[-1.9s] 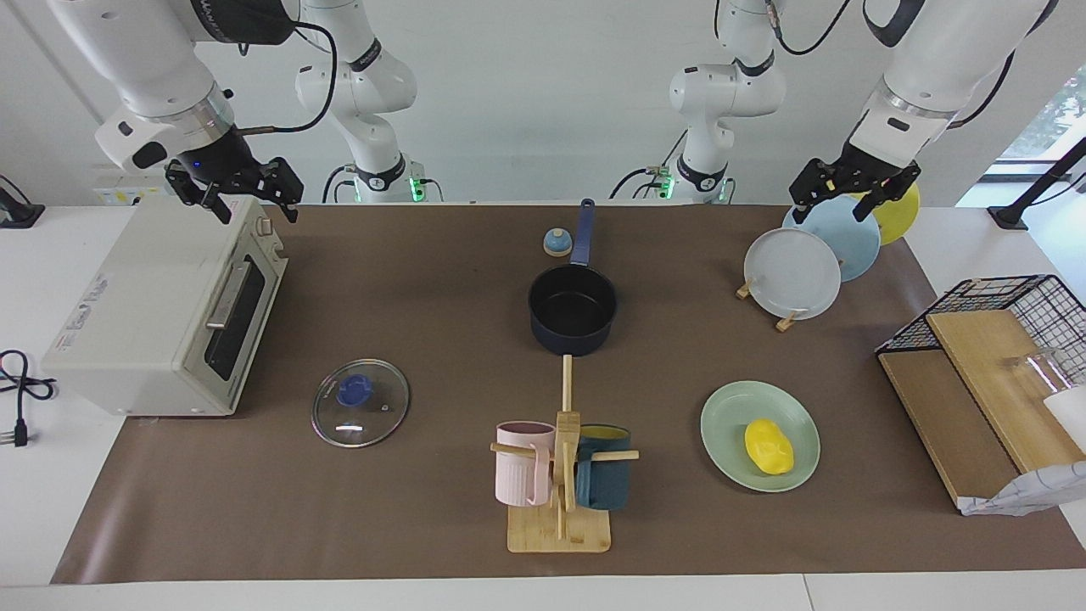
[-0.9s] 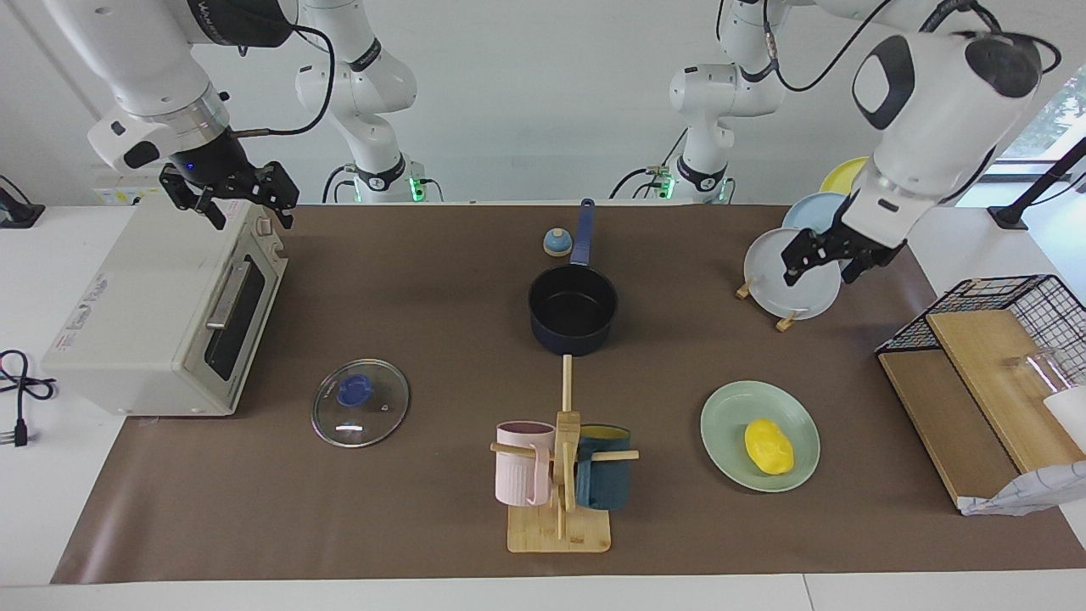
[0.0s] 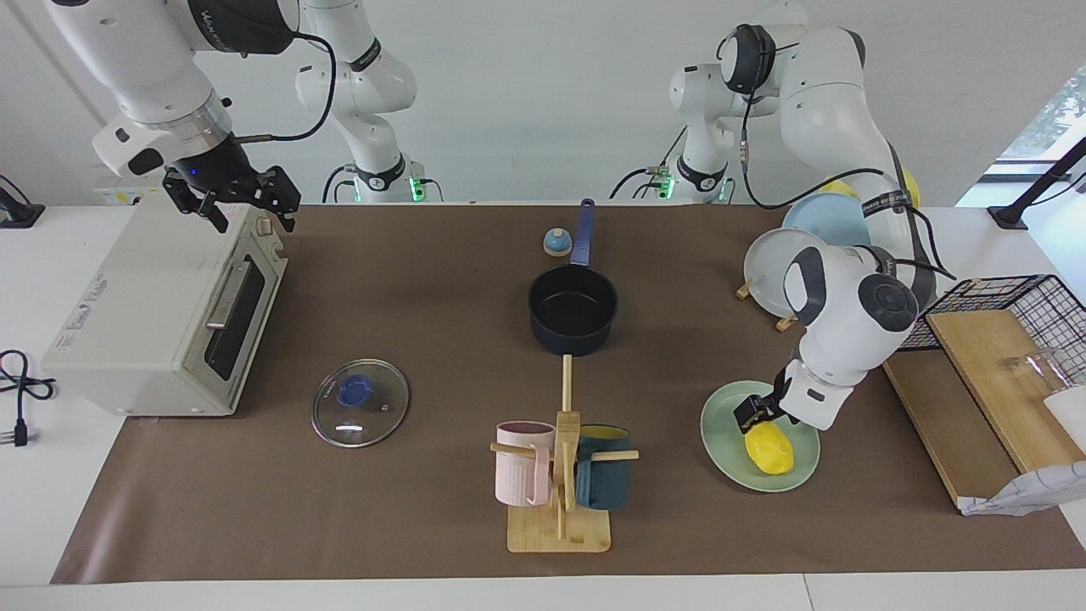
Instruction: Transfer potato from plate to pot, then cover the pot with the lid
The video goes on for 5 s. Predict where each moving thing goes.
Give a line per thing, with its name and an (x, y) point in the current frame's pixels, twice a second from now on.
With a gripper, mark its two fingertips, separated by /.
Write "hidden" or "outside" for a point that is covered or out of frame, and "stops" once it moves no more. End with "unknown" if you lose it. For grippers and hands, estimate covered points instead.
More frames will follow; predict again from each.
yellow potato: (769, 446) (769, 446) (769, 447) (769, 448) (768, 448) (782, 411) (687, 298) (618, 295) (585, 295) (582, 300) (572, 308)
glass lid with blue knob: (360, 402) (360, 402) (360, 402) (360, 402) (360, 402) (360, 402) (360, 402) (360, 402) (360, 402) (360, 402) (364, 377)
robot's left gripper: (746, 428)/(792, 418) (742, 439)/(786, 428) (740, 441)/(783, 430) (738, 442)/(778, 431) (745, 442)/(771, 435) (753, 387)/(782, 380) (628, 285)/(657, 278) (566, 286)/(593, 282) (563, 297)/(589, 294) (556, 306)/(582, 302) (550, 308)/(575, 305)
robot's right gripper: (227, 228)/(288, 228) (228, 229)/(290, 228) (247, 254)/(308, 252) (297, 337)/(354, 331) (321, 370)/(374, 364) (332, 391)/(383, 383) (332, 398)/(381, 388) (332, 399)/(377, 389) (339, 400)/(372, 392) (340, 396)/(375, 388) (341, 373)/(377, 363)

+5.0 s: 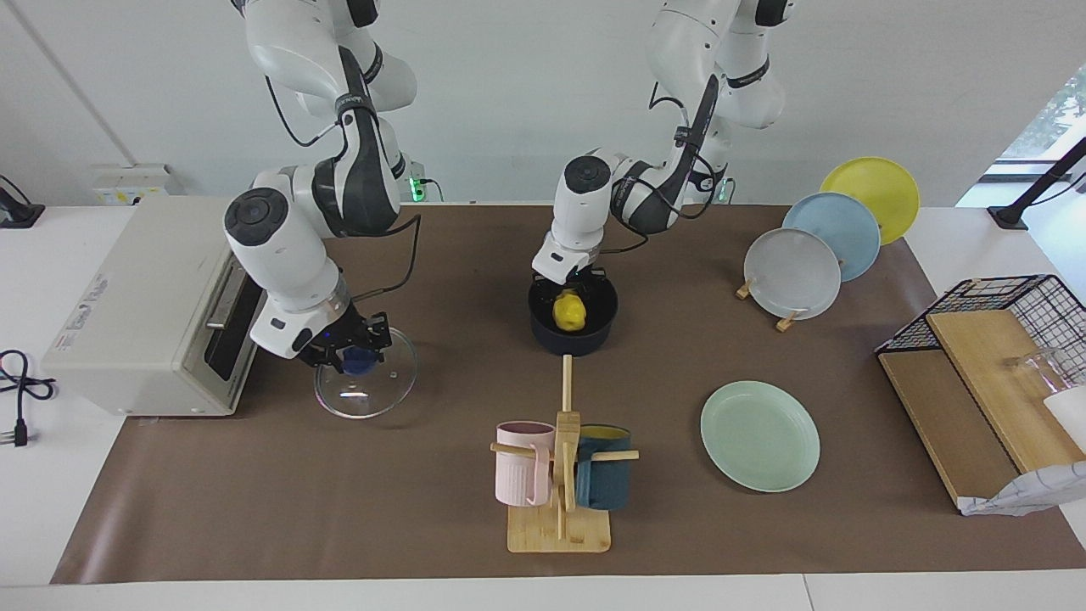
glass lid with blue knob: (365, 372) (380, 358) (387, 356) (497, 325) (559, 296) (580, 300) stops
robot's left gripper: (550, 308)/(575, 305) (546, 310)/(588, 308) (567, 300)/(612, 295) (650, 276)/(700, 270) (795, 254)/(850, 253) (812, 219)/(869, 219) (814, 236)/(873, 235) (805, 242)/(862, 242) (802, 241)/(858, 241) (802, 232)/(858, 231) (799, 231)/(856, 230)
robot's right gripper: (343, 369)/(379, 359) (360, 353)/(396, 345) (381, 349)/(416, 342) (479, 314)/(514, 311) (567, 280)/(601, 281) (564, 290)/(596, 292) stops

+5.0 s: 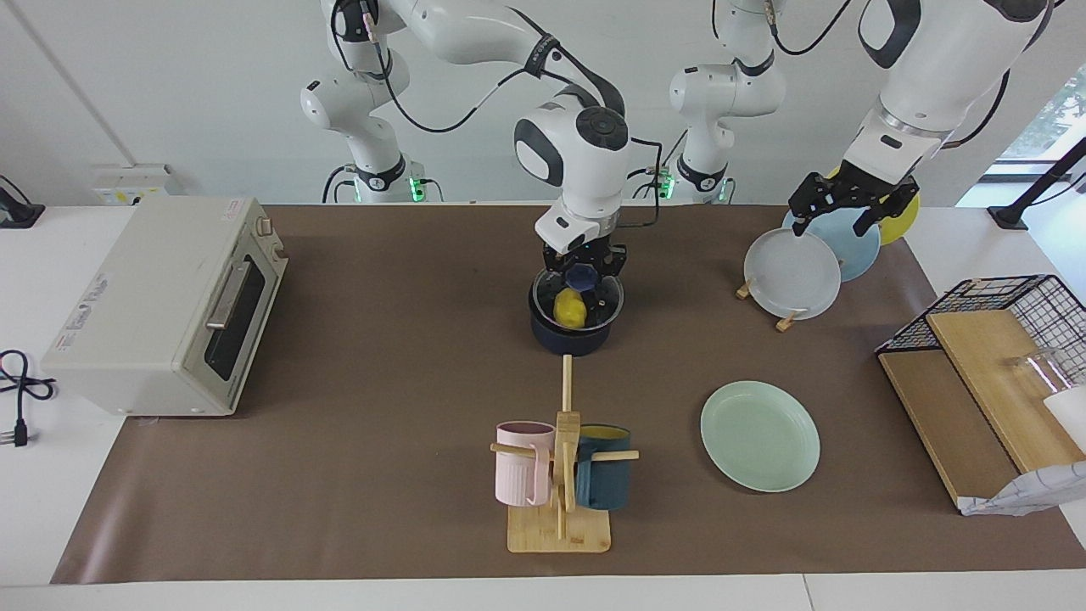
robot's right gripper: (560, 285)/(592, 289) (559, 289)/(591, 292) (557, 291)/(592, 294) (514, 299)/(566, 302) (384, 269)/(442, 271) (266, 230)/(330, 232) (241, 221)/(304, 222) (234, 222)/(297, 223) (222, 220)/(285, 223) stops

